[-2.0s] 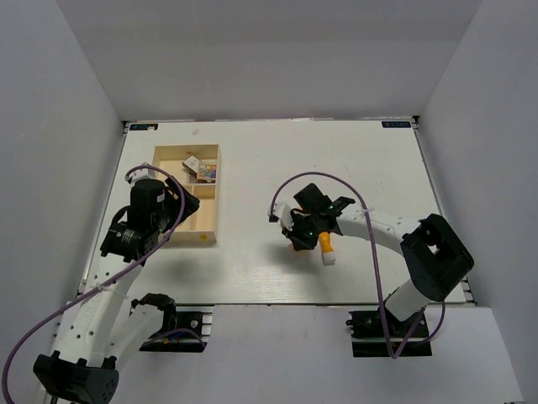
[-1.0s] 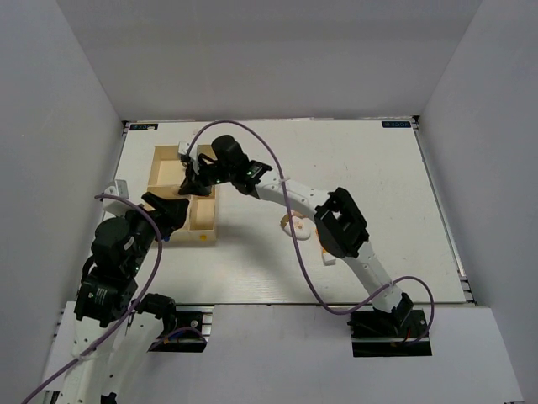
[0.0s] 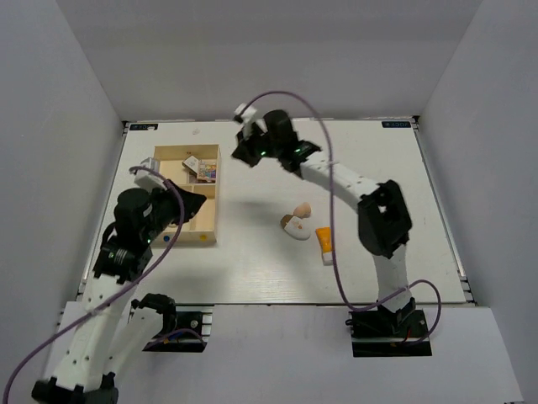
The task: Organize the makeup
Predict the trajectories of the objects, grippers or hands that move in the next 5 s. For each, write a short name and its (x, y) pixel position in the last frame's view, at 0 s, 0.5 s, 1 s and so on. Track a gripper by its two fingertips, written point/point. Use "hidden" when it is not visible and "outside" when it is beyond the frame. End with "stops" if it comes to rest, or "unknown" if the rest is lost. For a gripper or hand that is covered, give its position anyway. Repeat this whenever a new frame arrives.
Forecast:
beige makeup sponge: (303, 210) (303, 210) (303, 210) (303, 210) (297, 201) (248, 185) (189, 203) (184, 218) stops
robot's left gripper: (204, 196)/(205, 196) (258, 206)/(265, 202) (295, 207)/(308, 206) (296, 213)/(307, 214) (298, 209)/(300, 209) (237, 172)/(239, 172) (180, 205)/(182, 204) (163, 215)/(184, 205) (211, 196)/(226, 186) (242, 199)/(259, 191) (240, 198)/(259, 190)
robot's right gripper: (232, 156)/(232, 156) (320, 191)/(328, 185) (342, 212)/(356, 207) (345, 216)/(359, 212) (345, 216)/(358, 212) (342, 224)/(354, 219) (341, 224)/(353, 220) (340, 227)/(352, 221) (333, 234)/(349, 222) (322, 246)/(338, 233) (324, 251)/(336, 241)

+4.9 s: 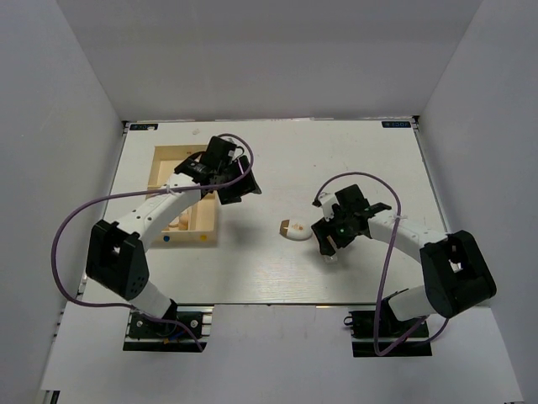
orange tube with white cap: (327, 245) (327, 241) (307, 206) (227, 184) (197, 181) (198, 216) (205, 216) stops
robot's left gripper: (241, 199)/(260, 191) (226, 178)/(245, 171) (217, 174)/(236, 168) (214, 170)/(231, 167) (204, 177)/(222, 173) (203, 180)/(221, 176) (211, 180)/(228, 175) (262, 186)/(267, 184) (281, 232)/(304, 226) (283, 237)/(306, 233) (281, 238)/(304, 234)
robot's right gripper: (322, 252)/(337, 240) (328, 247)/(335, 240) (306, 212)/(311, 205) (222, 186)/(226, 180) (191, 193)/(196, 188) (189, 208)/(199, 200) (194, 203)/(206, 191) (301, 152)/(301, 152) (339, 195)/(347, 194) (347, 200)/(355, 200) (349, 202)/(358, 203)

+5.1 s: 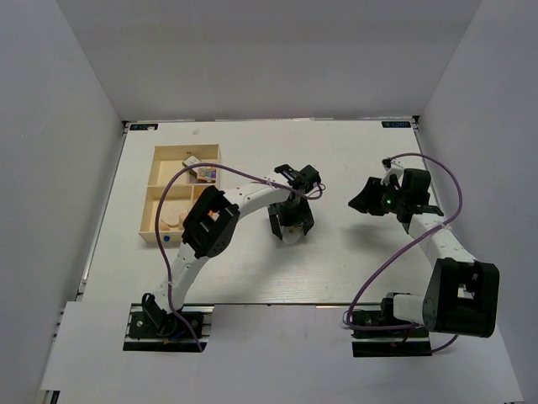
white oval bottle with brown cap: (292, 229) (291, 229) (288, 210) (306, 174) stops
robot's left gripper: (282, 238)/(303, 234) (282, 239)/(300, 237) (277, 233)/(279, 233) (270, 235)/(282, 235) (269, 231)/(288, 231) (278, 202)/(300, 201) (294, 194)/(316, 187) (290, 189)/(312, 181) (248, 163)/(274, 153) (214, 189)/(240, 177) (212, 191)/(238, 178)
robot's right gripper: (349, 202)/(358, 203) (349, 202)/(357, 203) (349, 204)/(357, 205) (349, 204)/(357, 205) (348, 207)/(357, 208) (348, 208)/(358, 208) (348, 209)/(357, 209) (343, 200)/(357, 201) (314, 169)/(333, 165) (297, 173)/(316, 166) (297, 177)/(312, 171)

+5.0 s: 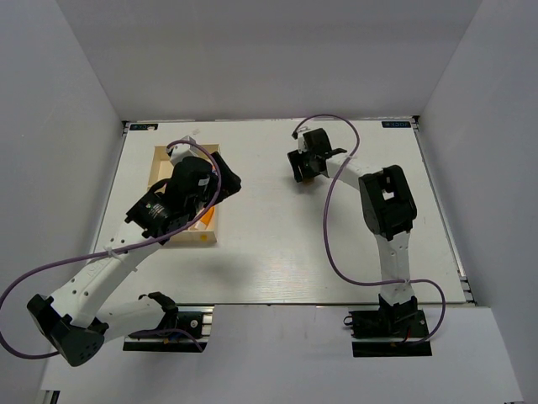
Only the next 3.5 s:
white oval bottle with brown cap: (307, 172) (276, 168) (227, 192) hidden hidden (203, 215) (203, 215) hidden
robot's left gripper: (212, 191)/(238, 178) (203, 185)/(228, 171) (197, 179)/(220, 166) (190, 185)/(212, 172) (189, 189)/(211, 176) (192, 187)/(215, 176) (195, 187)/(218, 177) (215, 199)/(238, 192)
robot's right gripper: (297, 177)/(312, 171) (279, 181)/(291, 172) (209, 203)/(212, 189) (193, 213)/(199, 199) (187, 211)/(194, 198) (191, 214)/(199, 198) (194, 186)/(203, 168) (279, 179)/(299, 162)

